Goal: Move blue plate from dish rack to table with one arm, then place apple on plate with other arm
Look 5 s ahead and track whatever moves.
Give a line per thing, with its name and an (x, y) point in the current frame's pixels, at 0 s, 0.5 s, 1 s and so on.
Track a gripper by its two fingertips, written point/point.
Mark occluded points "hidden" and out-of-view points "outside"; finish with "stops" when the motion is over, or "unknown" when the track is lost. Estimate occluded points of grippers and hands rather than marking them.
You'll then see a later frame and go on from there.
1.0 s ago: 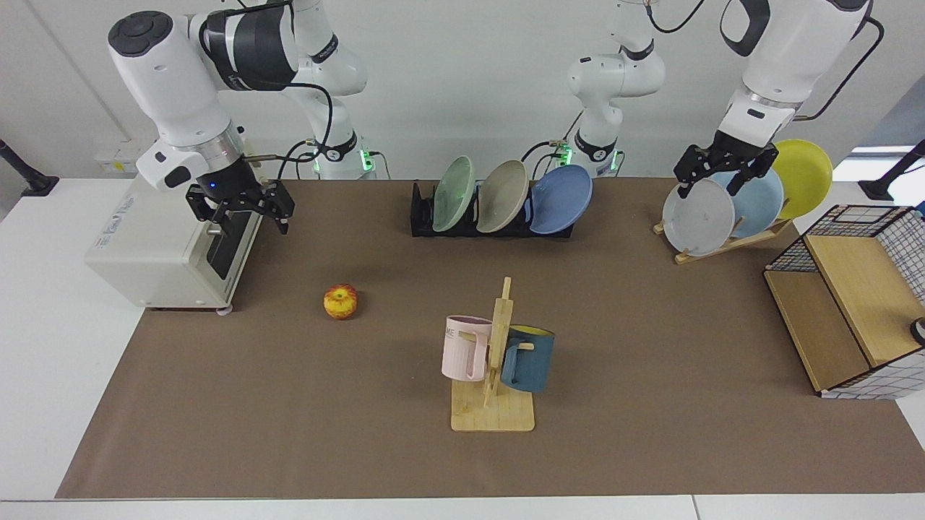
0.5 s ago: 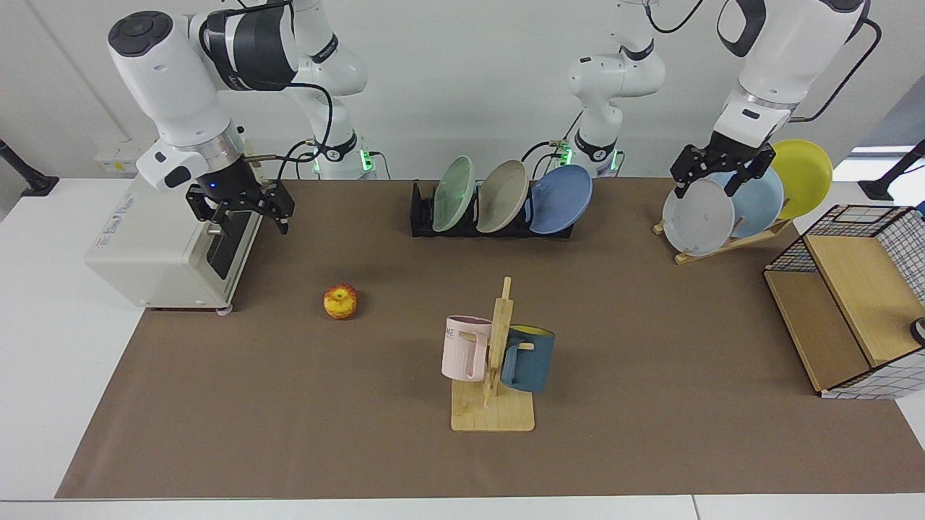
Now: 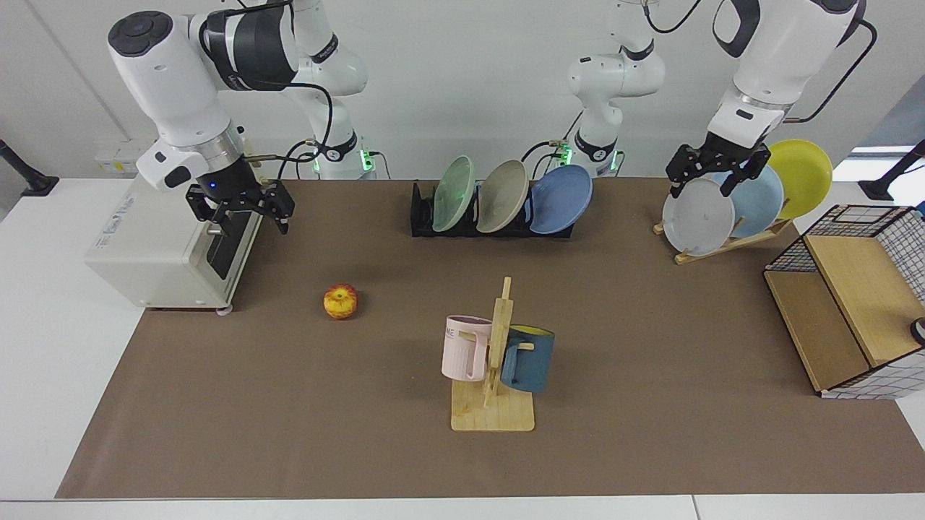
blue plate: (559, 199) (559, 199) (559, 199) (559, 199) (559, 199) (559, 199) (566, 195) (589, 192) (586, 233) (496, 269) (481, 272)
red-yellow apple: (340, 302) (340, 302) (340, 302) (340, 302) (340, 302) (340, 302) (339, 302) (337, 303) (331, 299) (312, 270) (306, 251)
left gripper: (221, 233)/(285, 233) (221, 233)/(285, 233) (221, 233)/(285, 233) (218, 230)/(282, 230) (264, 256)/(323, 256) (291, 286)/(343, 286) (312, 306)/(354, 306) (321, 313)/(357, 313) (316, 308)/(349, 310) (296, 282)/(333, 282) (290, 263)/(327, 263)
right gripper: (675, 196)/(724, 195) (651, 192)/(700, 187) (593, 184)/(638, 177) (583, 192)/(627, 183) (573, 195)/(609, 189) (572, 197)/(606, 192) (592, 190)/(603, 188) (621, 182)/(629, 181) (624, 224)/(629, 227) (528, 259)/(533, 263) (511, 262)/(516, 266)

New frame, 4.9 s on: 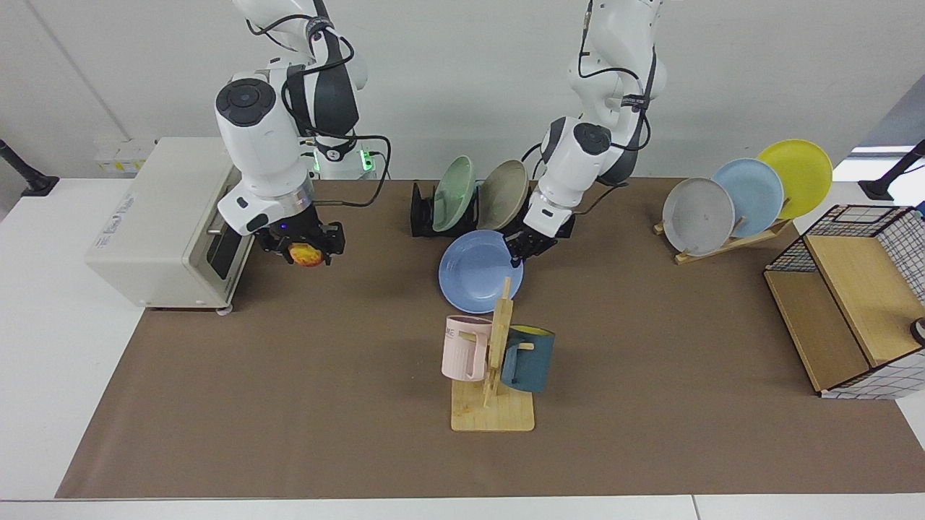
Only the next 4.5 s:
red-yellow apple: (305, 251) (311, 251) (323, 256) (349, 257) (432, 265) (470, 269) stops
left gripper: (289, 263)/(327, 263) (295, 263)/(332, 263) (307, 267)/(344, 267) (335, 269)/(371, 267) (418, 276)/(451, 276) (455, 280)/(487, 282) (446, 278)/(485, 282) (376, 281)/(425, 285) (259, 261)/(317, 263) (226, 239)/(290, 240)
right gripper: (512, 261)/(516, 266) (510, 264)/(515, 269) (508, 269)/(535, 267) (546, 260)/(586, 257) (631, 211)/(678, 208) (675, 202)/(726, 200) (684, 213)/(737, 212) stops

